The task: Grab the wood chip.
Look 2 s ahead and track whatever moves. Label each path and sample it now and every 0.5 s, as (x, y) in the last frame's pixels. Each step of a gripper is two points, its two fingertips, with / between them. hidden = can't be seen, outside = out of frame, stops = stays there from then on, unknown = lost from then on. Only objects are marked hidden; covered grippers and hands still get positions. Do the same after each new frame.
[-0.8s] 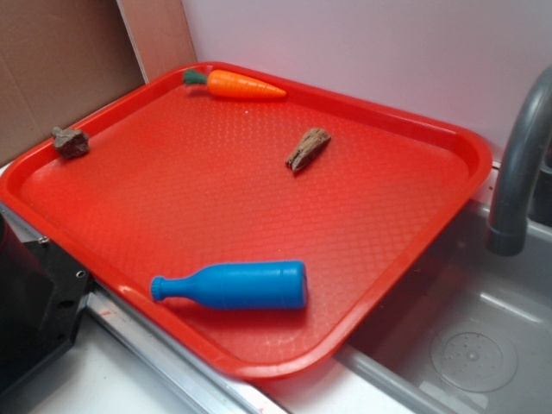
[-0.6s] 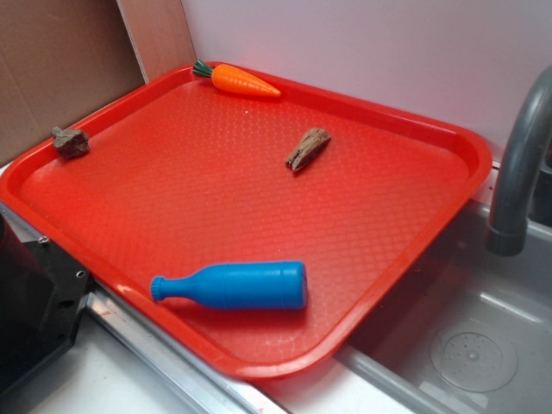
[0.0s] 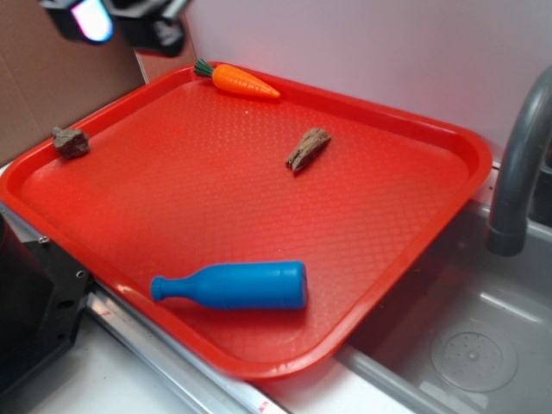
brown wood chip: (308, 149) (308, 149) (308, 149) (295, 140) (228, 91)
robot's right gripper: (114, 49)/(172, 54) (246, 120)/(306, 125) (274, 153)/(330, 160) (292, 153)/(322, 155) (242, 118)/(268, 124)

